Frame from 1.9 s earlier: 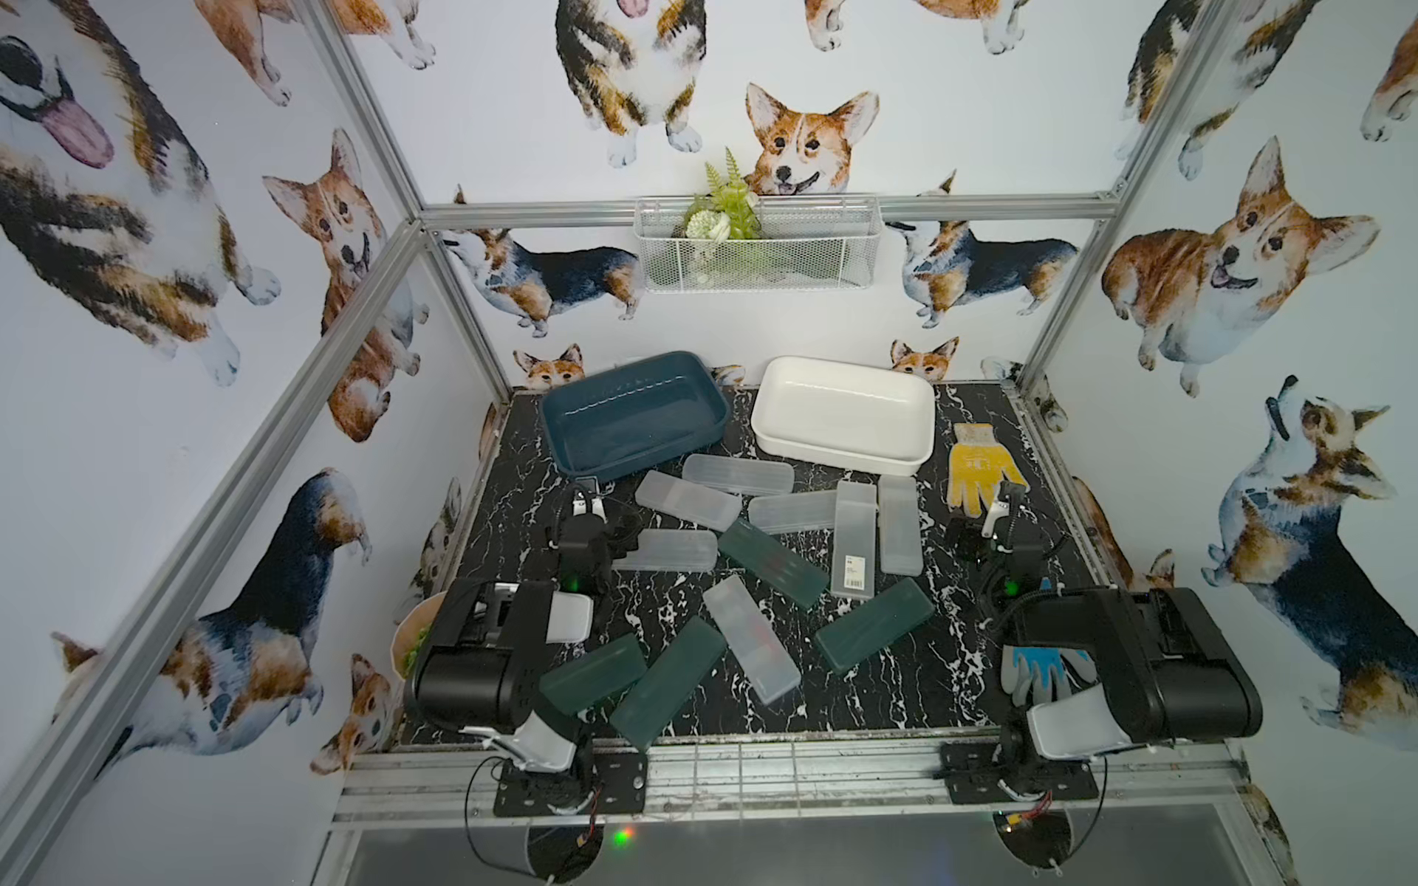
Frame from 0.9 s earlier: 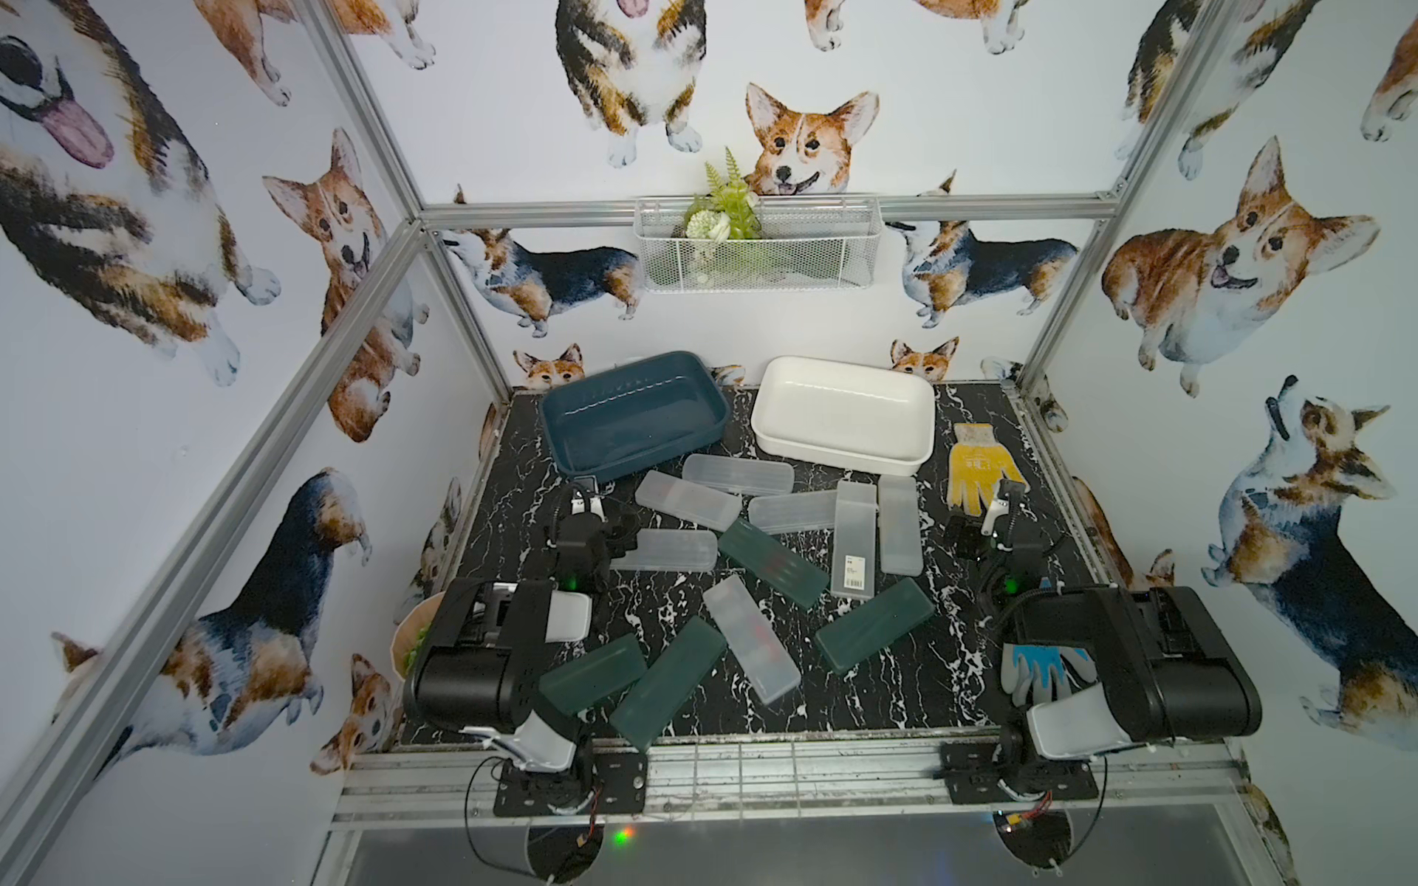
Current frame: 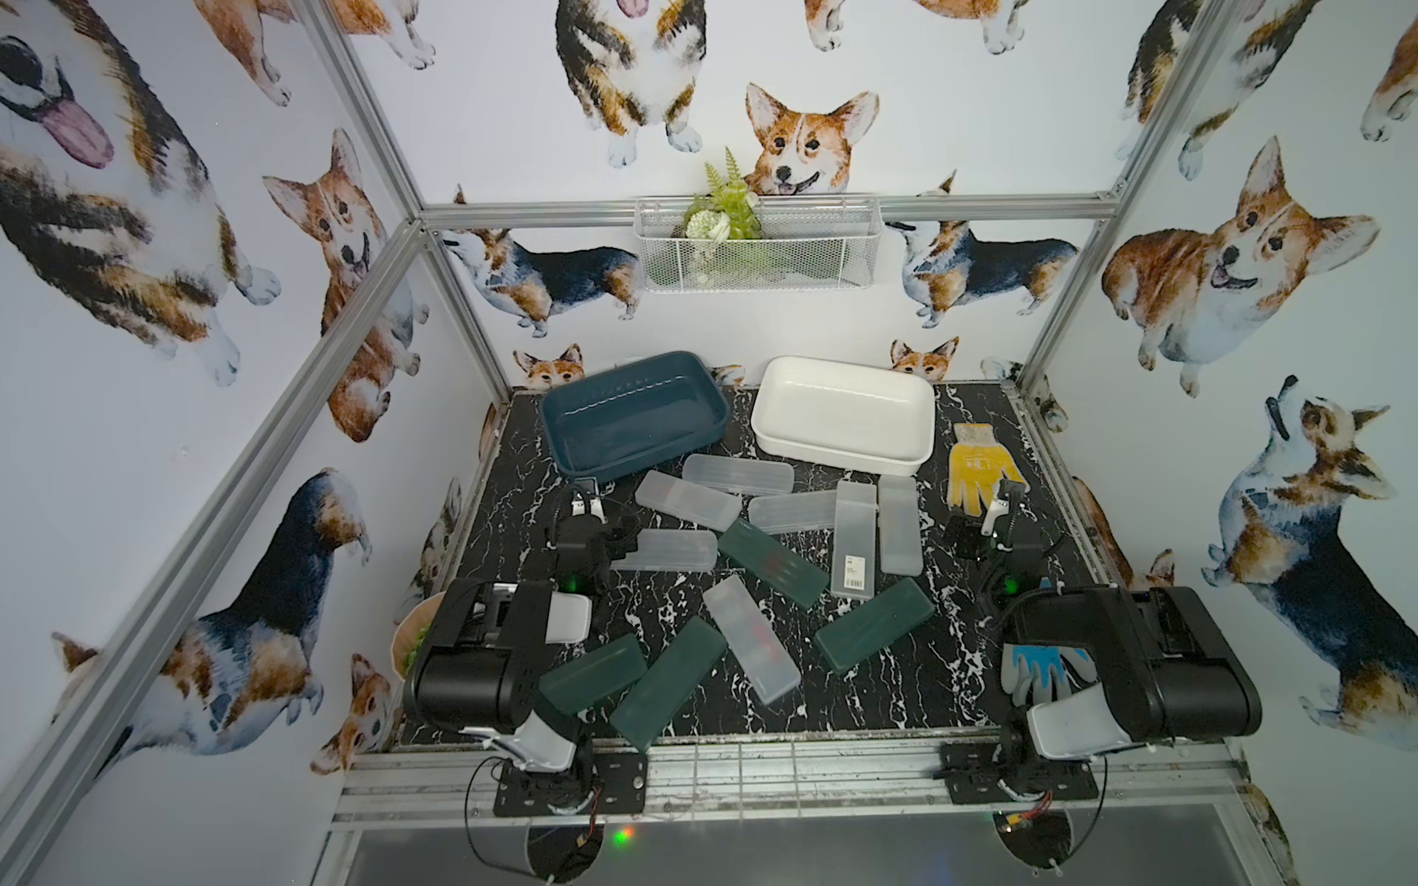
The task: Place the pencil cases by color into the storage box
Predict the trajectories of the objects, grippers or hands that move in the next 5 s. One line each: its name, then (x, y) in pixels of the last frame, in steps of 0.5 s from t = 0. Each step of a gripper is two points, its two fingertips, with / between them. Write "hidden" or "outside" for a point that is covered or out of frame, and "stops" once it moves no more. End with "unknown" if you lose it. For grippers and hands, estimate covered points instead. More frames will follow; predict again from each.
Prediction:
left gripper: (618, 538)/(636, 538) (618, 538)/(636, 538) (618, 538)/(636, 538) (618, 538)/(636, 538) (619, 521)/(638, 523) (621, 480)/(642, 484) (624, 438)/(647, 445) (636, 418)/(658, 429) (656, 413)/(673, 428) (679, 411)/(691, 429) (685, 433)/(696, 449)
right gripper: (950, 534)/(968, 538) (950, 534)/(968, 538) (950, 534)/(968, 538) (950, 534)/(968, 538) (950, 527)/(969, 533) (948, 512)/(970, 518) (947, 496)/(972, 504) (922, 493)/(950, 501) (881, 500)/(914, 506) (849, 505)/(884, 509) (847, 507)/(882, 511)

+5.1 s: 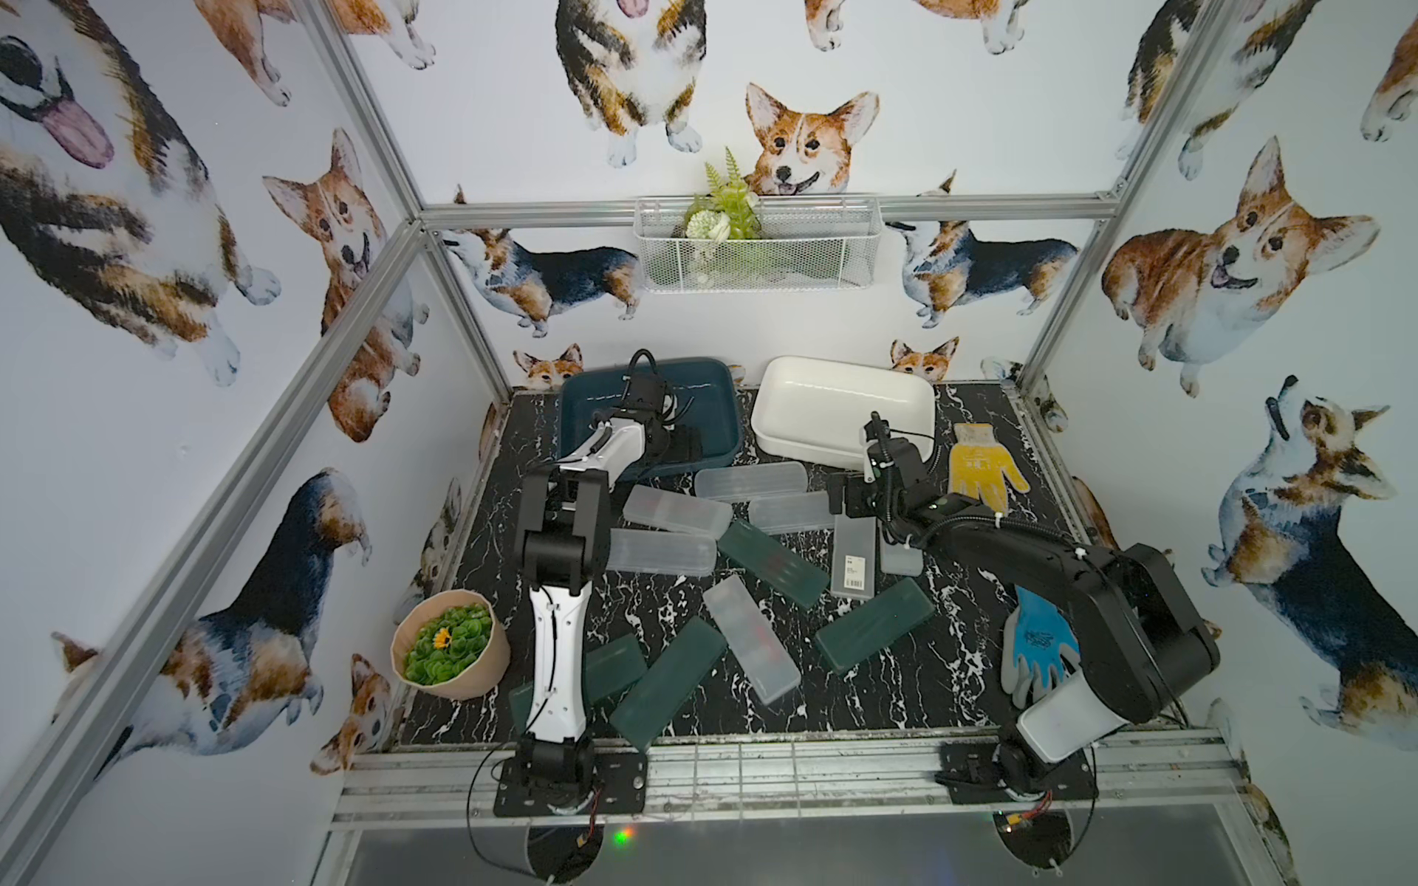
clear pencil case with label: (855, 538) (855, 538) (855, 538) (858, 539) (859, 531) (860, 506) (879, 447) (894, 407) (894, 396) (893, 406) (894, 417)
left gripper: (685, 436)/(696, 452) (682, 425)/(696, 441) (702, 460)/(715, 480) (722, 489)/(732, 515) (734, 503)/(741, 532) (744, 504)/(747, 534) (772, 500)/(768, 531) (794, 497)/(783, 528) (803, 498)/(788, 530) stops
right gripper: (846, 507)/(882, 512) (840, 512)/(880, 516) (835, 528)/(880, 533) (834, 542)/(882, 545) (837, 540)/(884, 542) (838, 515)/(884, 518) (857, 461)/(899, 468) (868, 415)/(912, 422) (867, 401)/(912, 408) (868, 412)/(912, 417) (873, 423)/(916, 428)

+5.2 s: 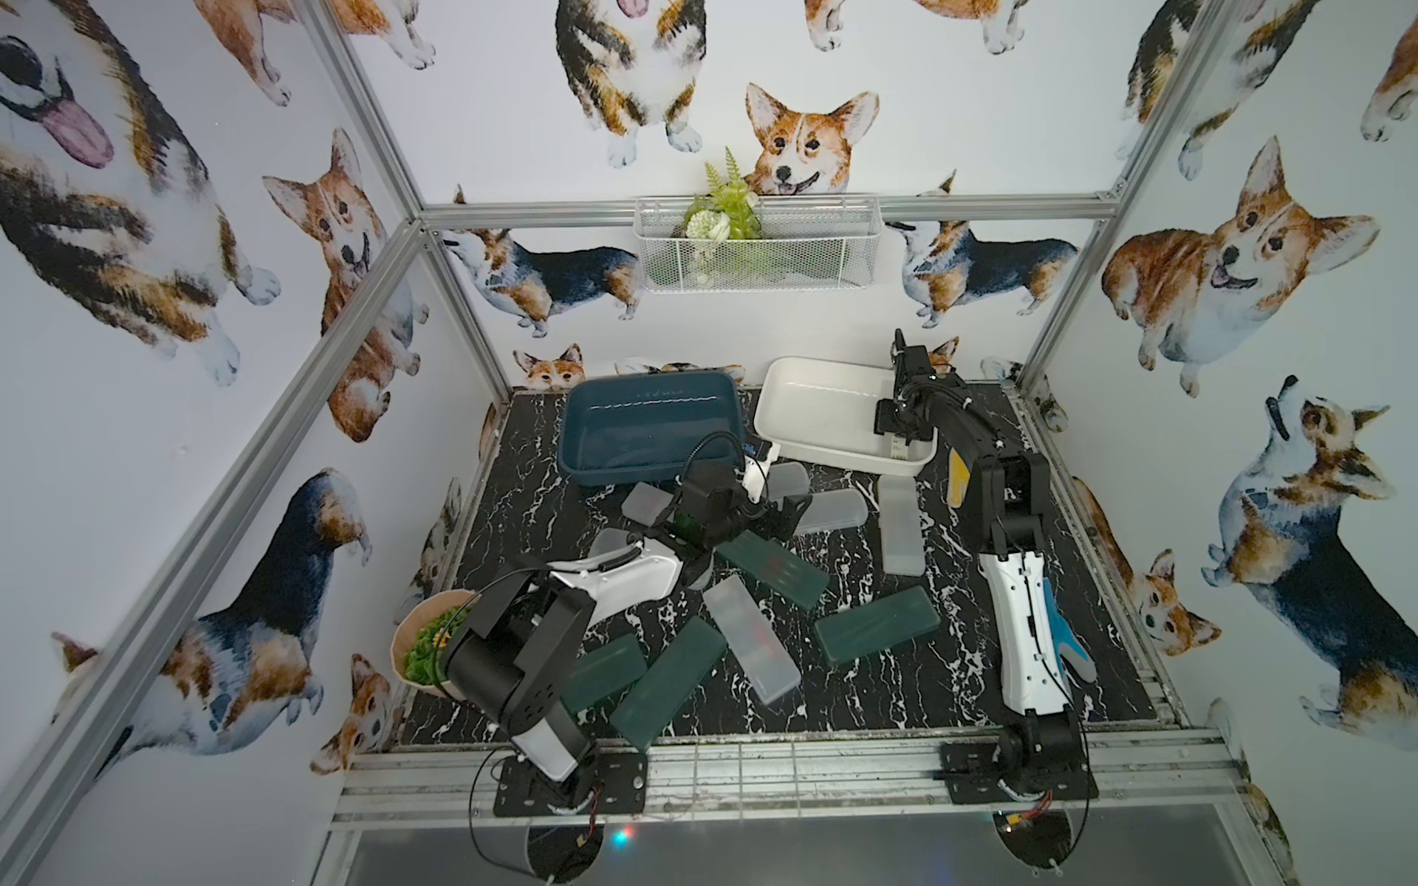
left gripper: (809, 498)/(789, 536) (805, 486)/(787, 525) (791, 491)/(778, 530) (764, 538)/(757, 575) (759, 581)/(751, 619) (773, 602)/(760, 639) (783, 604)/(768, 640) stops
right gripper: (875, 427)/(917, 432) (876, 408)/(921, 413) (880, 401)/(925, 407) (892, 464)/(936, 468) (896, 518)/(940, 523) (888, 538)/(934, 543) (881, 540)/(928, 543) stops

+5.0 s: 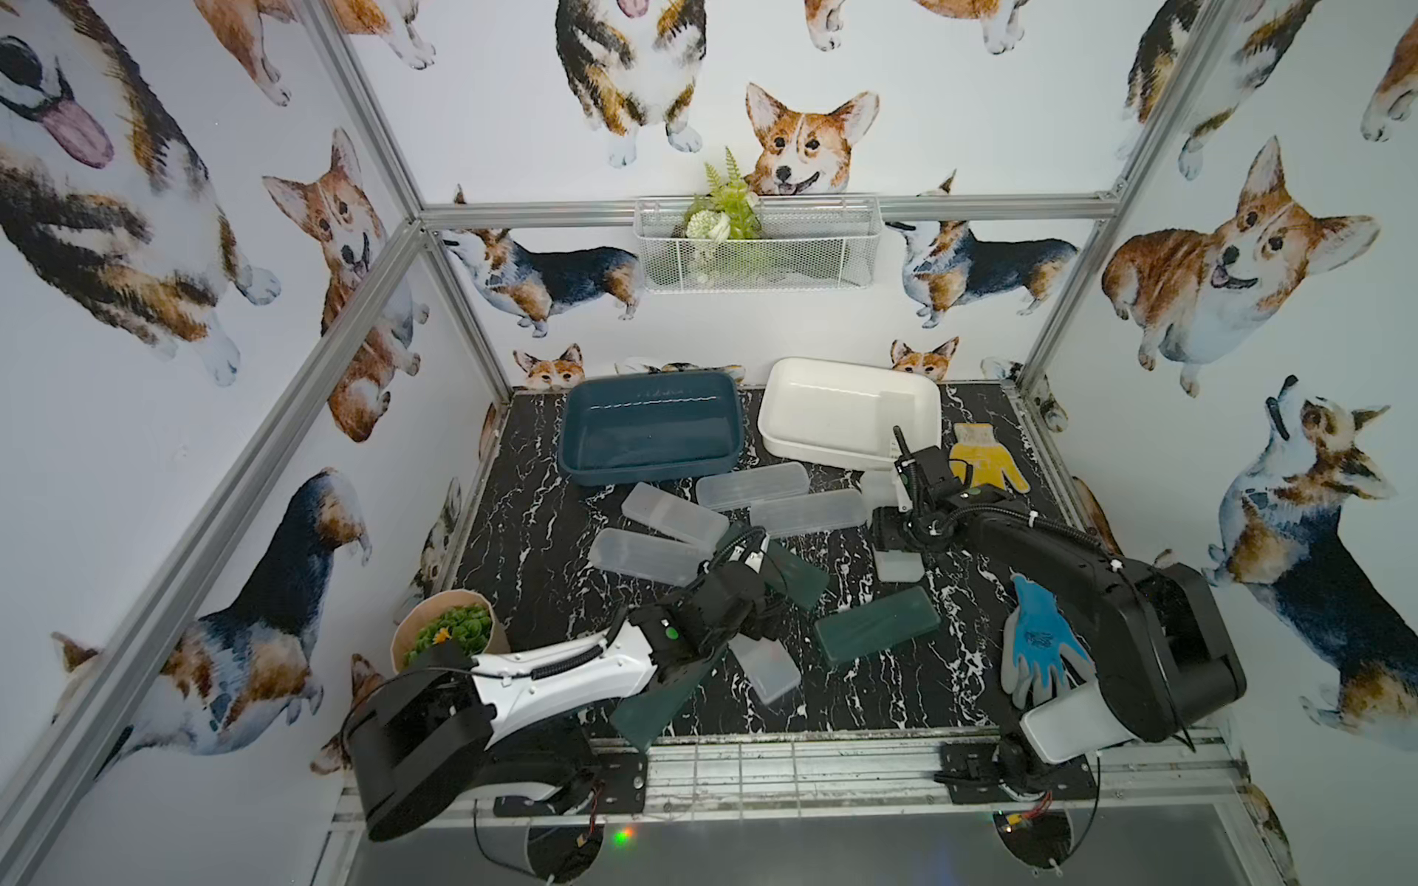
clear pencil case: (891, 525) (867, 467) (861, 415) (862, 393) (856, 399) (855, 412) stops
left gripper: (787, 600)/(771, 636) (795, 589)/(781, 625) (804, 577)/(792, 612) (810, 560)/(799, 594) (808, 550)/(797, 583) (805, 550)/(794, 584) (804, 552)/(793, 585) (803, 550)/(792, 583) (798, 542)/(787, 576) (781, 527)/(773, 563) (740, 519)/(739, 556)
right gripper: (873, 540)/(917, 543) (848, 482)/(891, 487) (840, 429)/(882, 435) (841, 399)/(882, 406) (837, 404)/(877, 409) (837, 419)/(877, 423) (837, 425)/(878, 430) (834, 423)/(880, 427) (840, 406)/(886, 412) (839, 420)/(883, 426) (805, 484)/(846, 486)

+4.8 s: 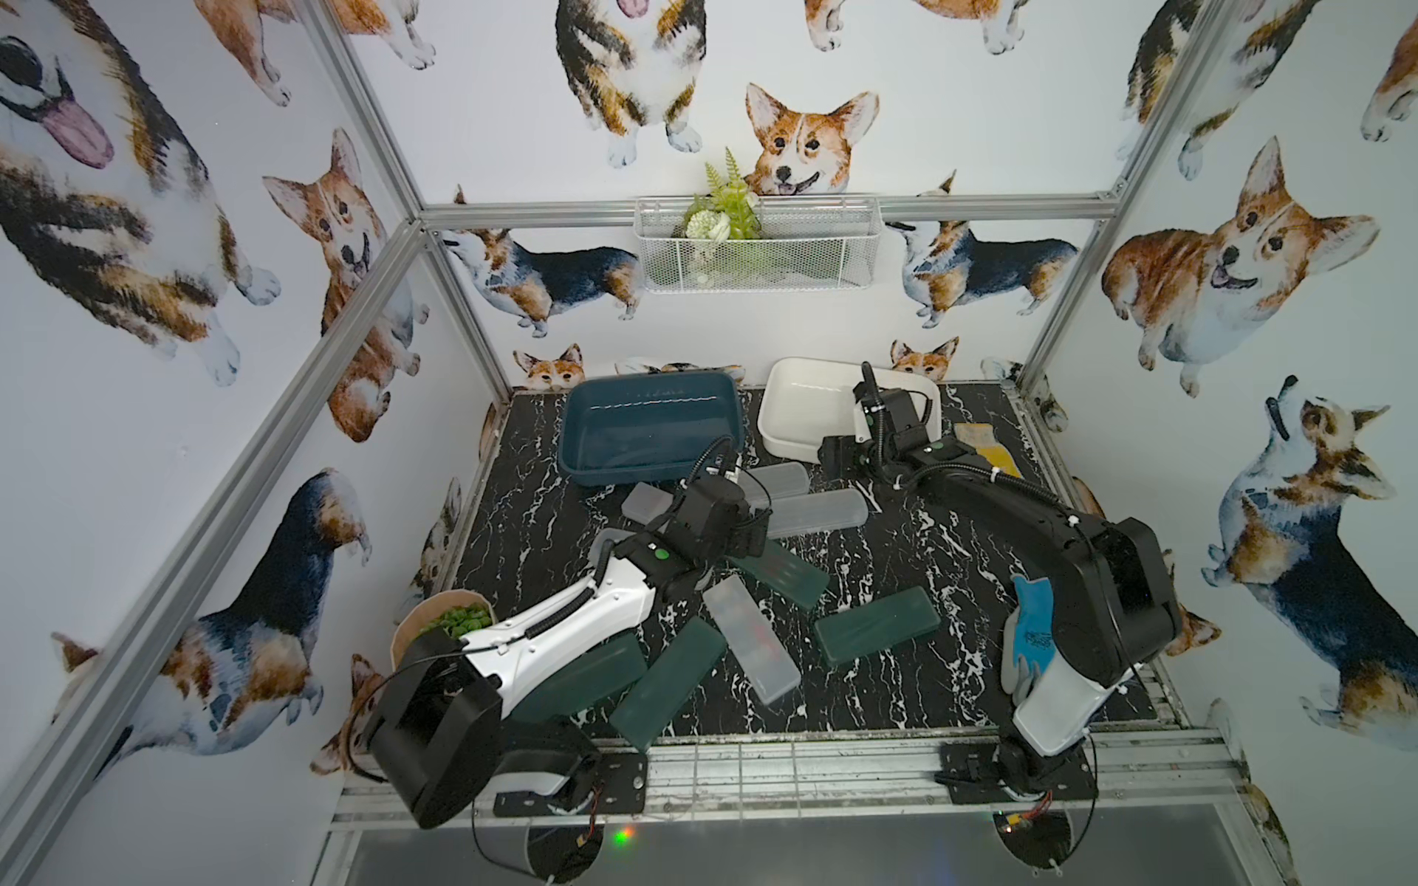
clear pencil case with pink contents: (751, 638) (751, 638) (751, 638) (751, 638) (751, 638) (751, 638) (752, 636) (756, 626) (766, 593) (782, 529) (804, 451)
left gripper: (767, 516)/(760, 554) (700, 523)/(707, 558) (685, 539)/(694, 577) (674, 546)/(683, 586) (662, 554)/(673, 592) (661, 555)/(672, 593) (660, 555)/(671, 593) (660, 553)/(671, 590) (664, 546)/(674, 584) (676, 538)/(684, 575) (713, 526)/(716, 562)
right gripper: (822, 470)/(864, 474) (780, 505)/(818, 505) (759, 576)/(796, 564) (764, 635)/(799, 615) (742, 646)/(781, 626) (727, 643)/(770, 622) (726, 640)/(768, 618) (735, 627)/(777, 606) (743, 586)/(786, 570) (758, 516)/(802, 506) (784, 436)/(826, 435)

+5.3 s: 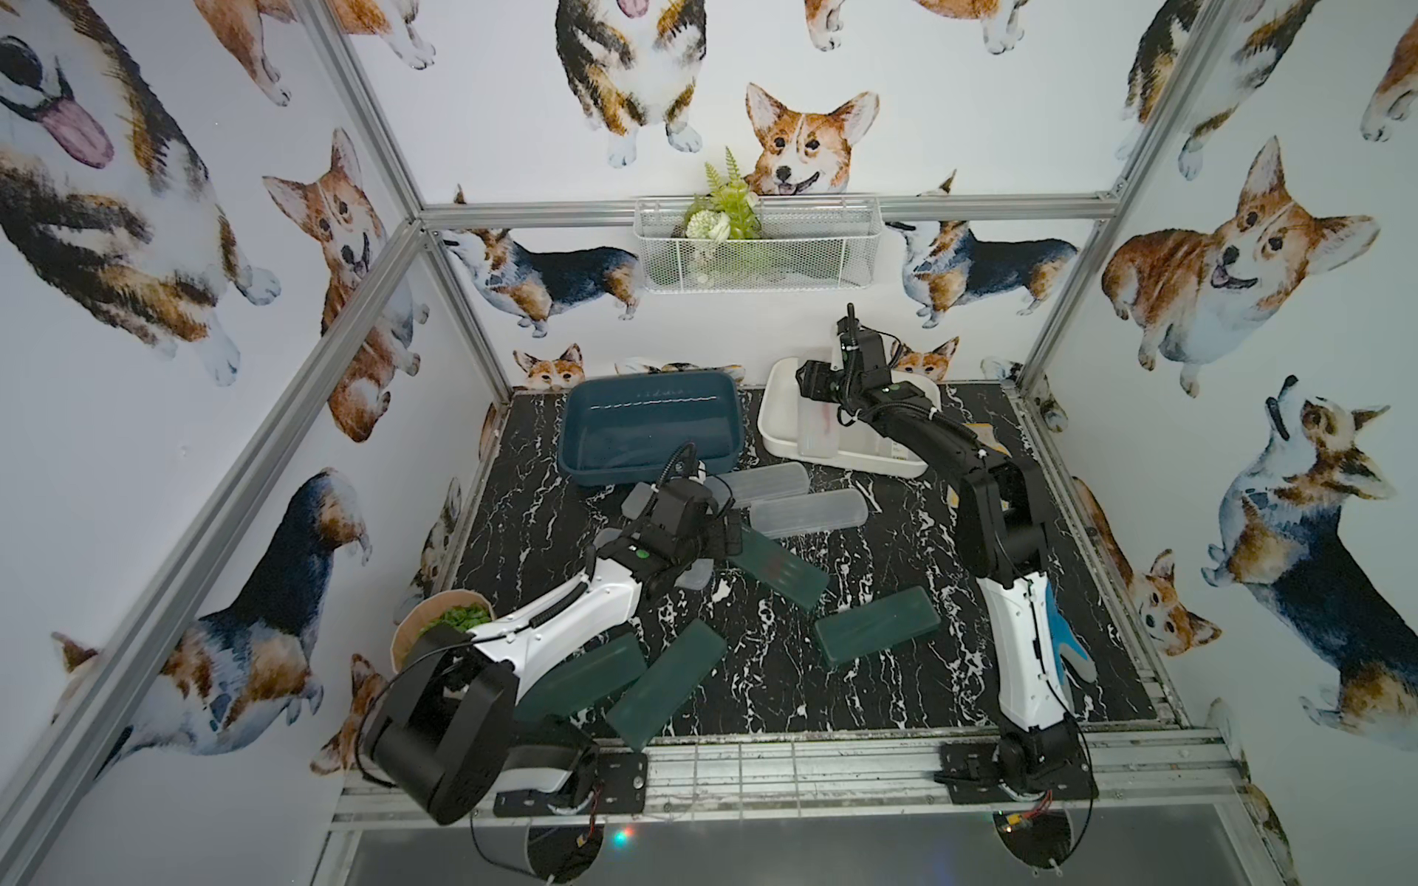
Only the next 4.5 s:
left gripper: (736, 518)/(736, 554) (742, 515)/(740, 551) (737, 517)/(737, 553) (735, 519)/(735, 554) (734, 520)/(734, 554) (735, 521)/(735, 554) (734, 519)/(734, 552) (731, 516)/(732, 549) (727, 514)/(729, 547) (698, 505)/(707, 538)
right gripper: (800, 388)/(840, 392) (804, 384)/(843, 388) (807, 391)/(844, 396) (809, 399)/(844, 403) (809, 406)/(844, 411) (809, 403)/(843, 408) (802, 404)/(829, 409) (786, 411)/(804, 419) stops

